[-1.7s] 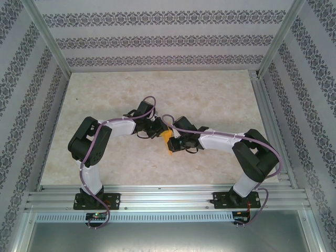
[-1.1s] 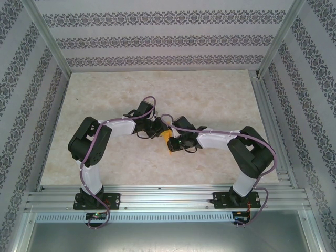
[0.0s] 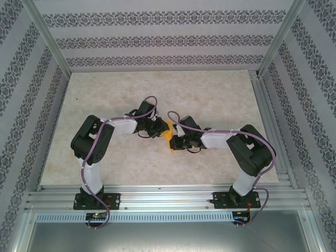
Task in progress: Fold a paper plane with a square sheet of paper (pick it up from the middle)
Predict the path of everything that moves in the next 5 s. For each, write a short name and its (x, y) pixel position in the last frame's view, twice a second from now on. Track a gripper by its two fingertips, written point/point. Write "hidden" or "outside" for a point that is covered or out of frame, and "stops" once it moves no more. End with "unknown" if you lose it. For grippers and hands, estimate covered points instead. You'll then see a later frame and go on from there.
robot's left gripper: (167, 132)/(169, 131) (168, 131)/(169, 130) (168, 131)/(169, 130) (168, 131)/(170, 129) (168, 132)/(171, 130) (169, 133)/(172, 130) (170, 130)/(173, 128) (171, 131)/(173, 129) (171, 131)/(175, 129) stops
robot's right gripper: (170, 146)/(170, 146) (170, 147)/(173, 147) (171, 146)/(171, 146) (168, 146)/(168, 146) (170, 145)/(170, 145) (170, 144)/(170, 144) (168, 142)/(168, 142) (169, 143)/(169, 143) (170, 143)/(170, 143) (172, 142)/(172, 143) (176, 140)/(176, 140)

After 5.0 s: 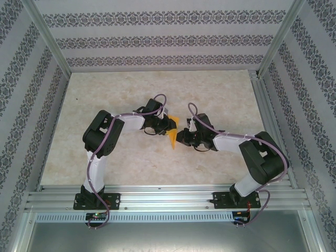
robot's right gripper: (176, 139)/(176, 140) (169, 140)/(170, 140) (173, 143)/(173, 143) (173, 143)/(173, 143) (173, 143)/(173, 143) (173, 143)/(173, 143) (173, 143)/(173, 143) (173, 143)/(173, 143) (169, 140)/(169, 140) (172, 142)/(172, 142) (173, 143)/(173, 143)

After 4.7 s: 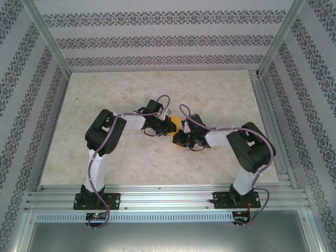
robot's left gripper: (176, 133)/(177, 132) (176, 128)/(177, 127) (173, 122)/(174, 121) (169, 113)/(171, 112) (170, 112)/(172, 111) (176, 127)/(177, 127) (175, 130)/(175, 130) (175, 130)/(175, 130) (173, 129)/(176, 127) (162, 121)/(169, 116) (164, 127)/(171, 122)
robot's right gripper: (173, 142)/(173, 142) (173, 143)/(173, 143) (173, 143)/(173, 143) (173, 143)/(173, 143) (173, 143)/(173, 143) (174, 143)/(174, 143) (175, 145)/(175, 145) (177, 151)/(177, 151) (185, 137)/(187, 138) (182, 132)/(184, 133) (175, 133)/(178, 134)

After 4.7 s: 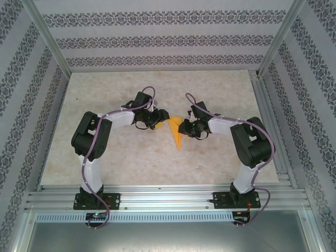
orange paper plane: (172, 129) (170, 129) (164, 130) (164, 130) (165, 130) (164, 127) (158, 120) (162, 138) stops
robot's left gripper: (162, 125)/(169, 120) (164, 128)/(171, 122) (154, 130)/(161, 124) (153, 130)/(158, 125) (136, 132)/(141, 127) (134, 131)/(139, 125) (119, 124)/(124, 118) (116, 128)/(121, 121) (118, 128)/(123, 121) (103, 119)/(114, 111) (95, 116)/(112, 113)
robot's right gripper: (179, 132)/(182, 133) (173, 132)/(175, 133) (168, 135)/(171, 135) (167, 135)/(169, 135) (164, 137)/(167, 136) (171, 132)/(171, 132) (157, 125)/(157, 125) (162, 143)/(163, 143) (160, 128)/(167, 127) (215, 106)/(234, 109) (222, 114)/(240, 115)

